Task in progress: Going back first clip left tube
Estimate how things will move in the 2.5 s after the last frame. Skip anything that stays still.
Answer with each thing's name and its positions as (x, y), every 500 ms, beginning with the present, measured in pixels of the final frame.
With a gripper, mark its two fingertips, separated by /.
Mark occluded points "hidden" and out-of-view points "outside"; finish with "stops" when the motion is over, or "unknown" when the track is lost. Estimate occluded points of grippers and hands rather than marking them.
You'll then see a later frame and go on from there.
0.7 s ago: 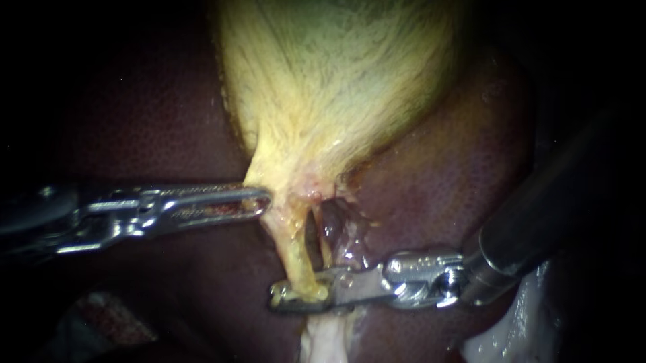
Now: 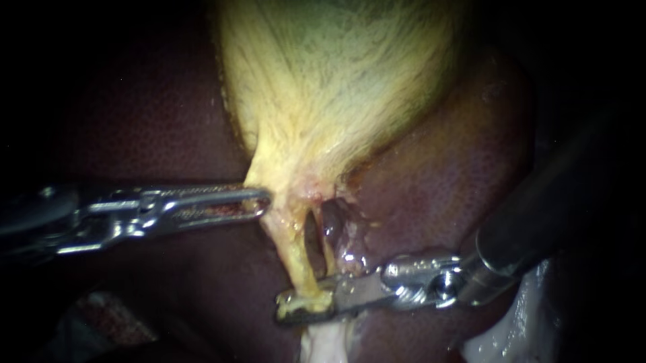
translucent surgical clip: (305, 302) (308, 281) stops
left gripper: (272, 195)/(268, 207) (271, 195)/(268, 208) (271, 196)/(268, 208) (281, 193)/(279, 205) (292, 191)/(290, 203) (303, 189)/(301, 201)
right gripper: (277, 299)/(277, 319) (302, 249)/(288, 310) (319, 246)/(321, 307) (347, 229)/(350, 293) (374, 212)/(378, 280) (402, 196)/(407, 266)

